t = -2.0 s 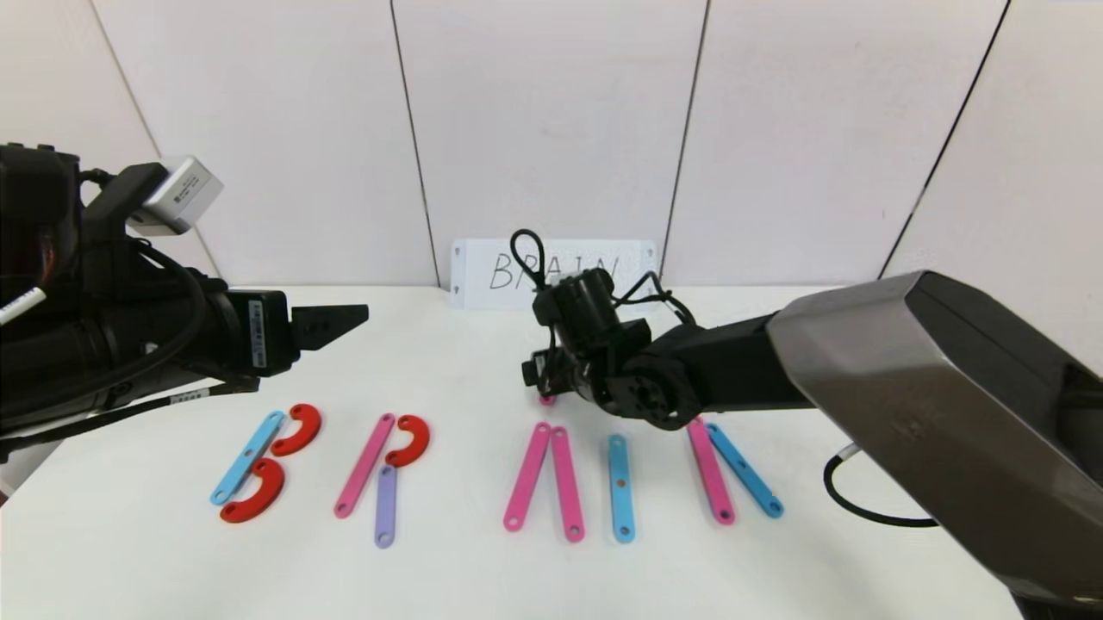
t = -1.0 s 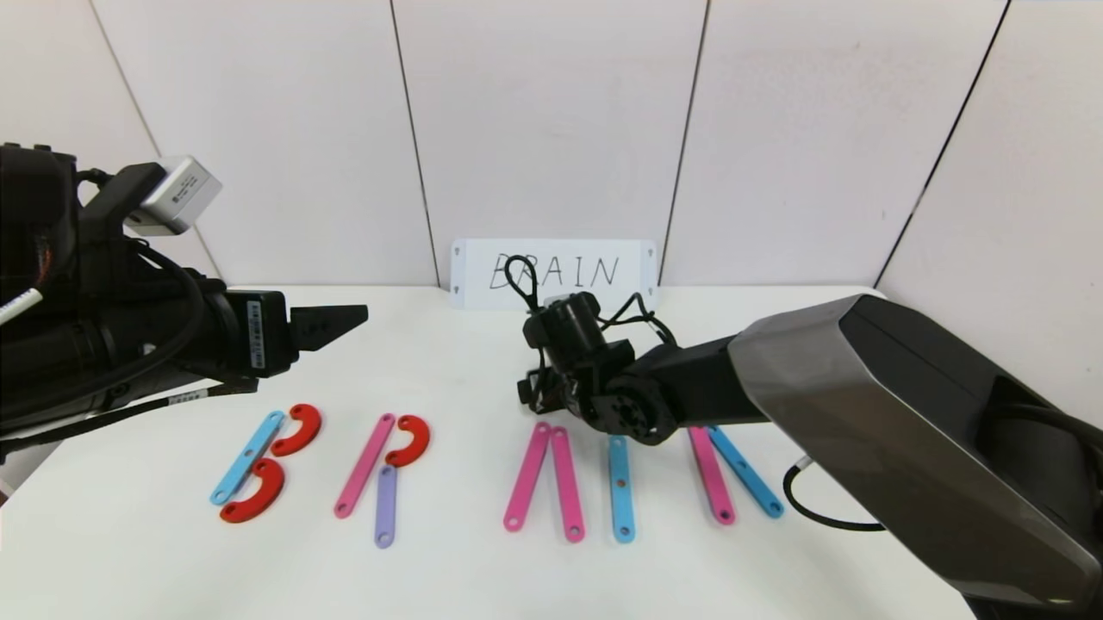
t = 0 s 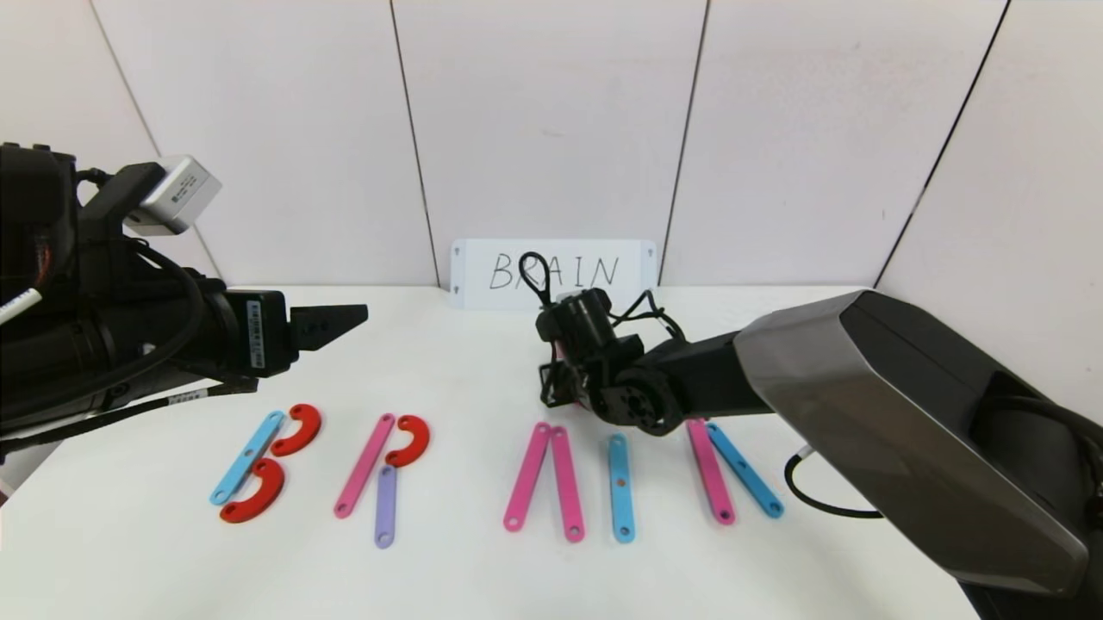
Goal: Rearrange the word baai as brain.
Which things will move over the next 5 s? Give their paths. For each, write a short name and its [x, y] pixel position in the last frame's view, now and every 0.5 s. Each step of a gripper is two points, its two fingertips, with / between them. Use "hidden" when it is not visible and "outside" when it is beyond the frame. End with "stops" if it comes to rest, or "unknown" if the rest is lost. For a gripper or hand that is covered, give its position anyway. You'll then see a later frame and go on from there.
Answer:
pink stick: [570, 369] [603, 346] [700, 272] [783, 329] [800, 389] [805, 433] [790, 446] [783, 456] [777, 457] stops
robot's right gripper: [572, 369]/[583, 367] [603, 344]/[613, 343] [703, 270]/[714, 270] [794, 337]/[807, 335] [818, 397]/[831, 396] [795, 428]/[807, 427] [785, 443]/[797, 442] [775, 452]/[787, 451] [773, 453]/[784, 452] [762, 446]/[789, 444] [751, 436]/[827, 434]

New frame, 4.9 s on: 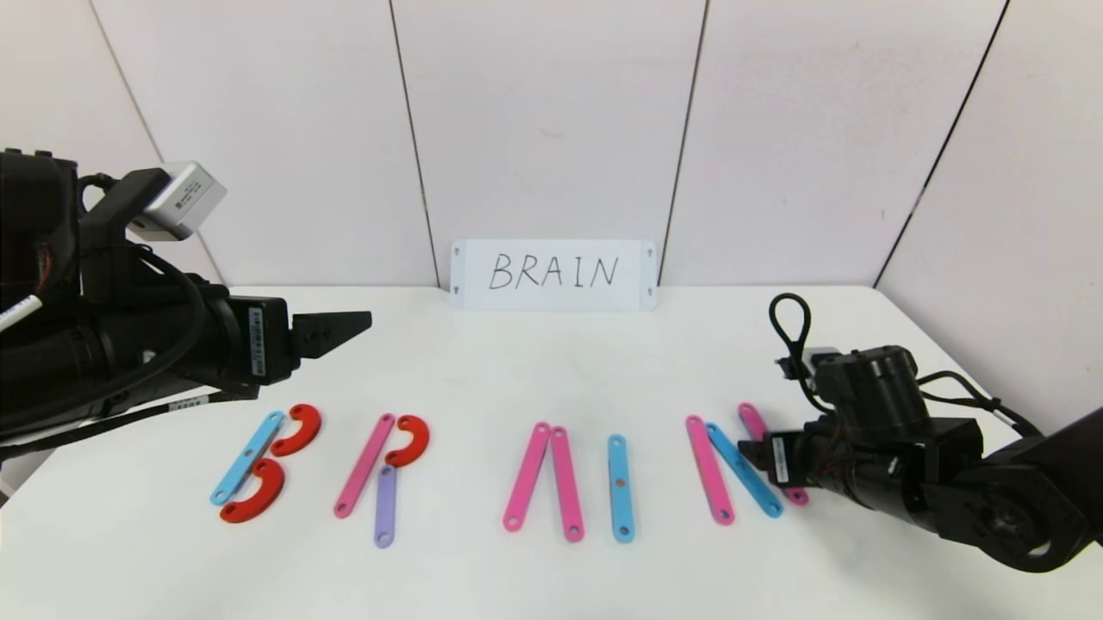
robot's left gripper: [272, 314]/[361, 320] [273, 315]/[362, 321] [220, 277]/[318, 279] outside/[57, 217] outside outside outside outside outside outside outside
robot's right gripper: [750, 442]/[818, 439] [776, 384]/[859, 388] [908, 248]/[1032, 244] outside outside outside outside outside outside outside outside

